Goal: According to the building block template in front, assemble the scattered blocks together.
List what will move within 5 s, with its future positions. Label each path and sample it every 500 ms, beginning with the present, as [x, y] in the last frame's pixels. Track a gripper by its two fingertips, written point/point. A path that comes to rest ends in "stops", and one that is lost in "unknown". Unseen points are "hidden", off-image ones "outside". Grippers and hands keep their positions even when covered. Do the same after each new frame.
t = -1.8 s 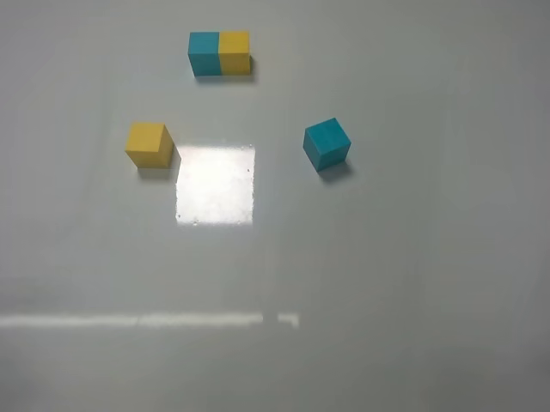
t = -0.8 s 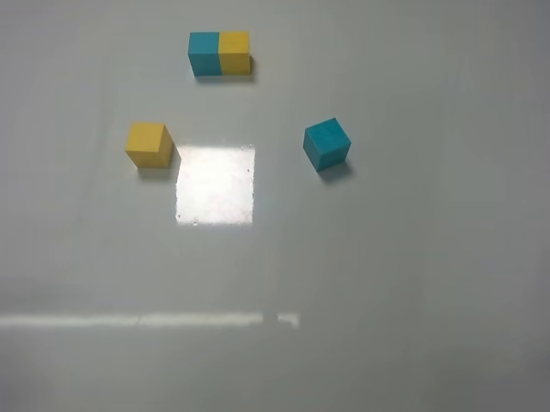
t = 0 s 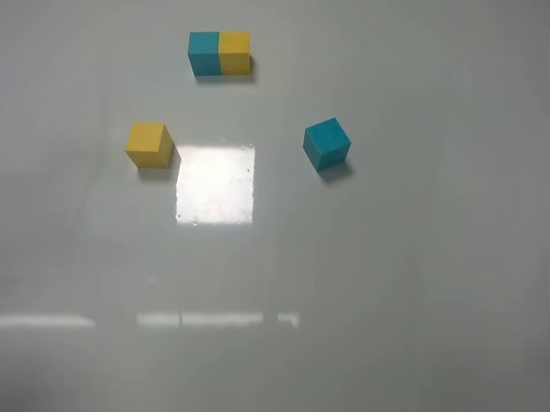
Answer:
teal cube: [327, 144] [327, 144] [327, 144] [327, 144] [327, 144] [328, 145] [331, 144] [303, 71] [184, 47] [39, 90] [3, 136]
black robot gripper: outside [165, 148]/[162, 69] [229, 148]/[221, 78] [306, 155]/[288, 97] [331, 164]/[309, 112] [334, 166]/[315, 120] [338, 161]/[321, 127] [307, 84]/[293, 48] [181, 59]/[170, 19] outside outside

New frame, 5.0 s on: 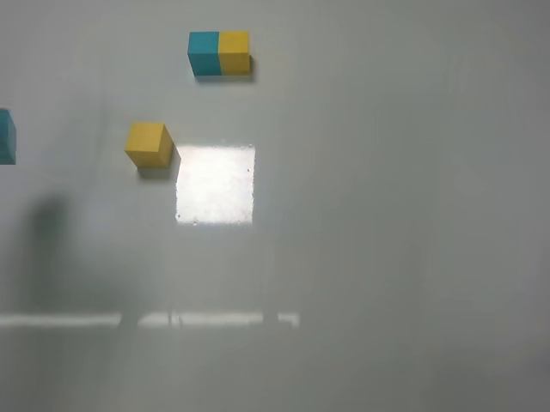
teal cube: [0, 136] [38, 145] [63, 146] [80, 148] [92, 152] [95, 149] [108, 145] [121, 144] [122, 151] [122, 155] [126, 155]
yellow cube: [150, 145] [150, 145] [150, 145] [150, 145] [150, 145] [150, 145] [151, 146] [158, 145] [159, 150] stops
black robot gripper: outside [37, 163]/[37, 125] [62, 163]/[63, 127] [78, 165]/[81, 130] [88, 168]/[93, 134] [91, 166]/[95, 131] [101, 162]/[105, 128] [115, 160]/[117, 126] [113, 166]/[115, 131] [113, 170]/[114, 135] [117, 171]/[117, 134]

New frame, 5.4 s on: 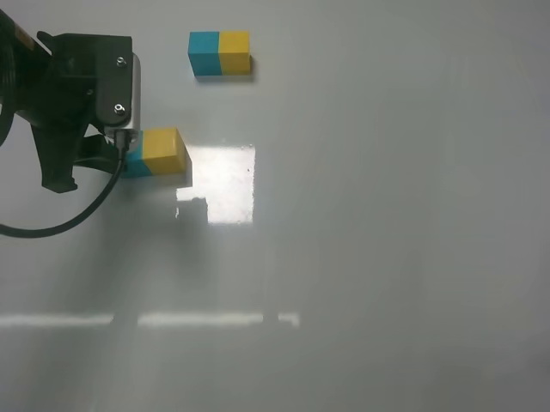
teal cube: [130, 154] [130, 154] [130, 154] [131, 156] [133, 158] [175, 114] [177, 123] [179, 131] stops
yellow cube: [165, 151] [165, 151] [165, 151] [166, 152] [168, 153] [214, 110] [214, 120] [215, 129] [215, 134] stops
black robot gripper: [120, 172]/[119, 133] [138, 172]/[132, 112] [157, 170]/[147, 108] [164, 174]/[154, 121] [167, 171]/[157, 134] [211, 130]/[202, 90] [212, 143]/[203, 95] [213, 156]/[203, 99] [163, 124]/[148, 71] [57, 42]/[31, 8] outside

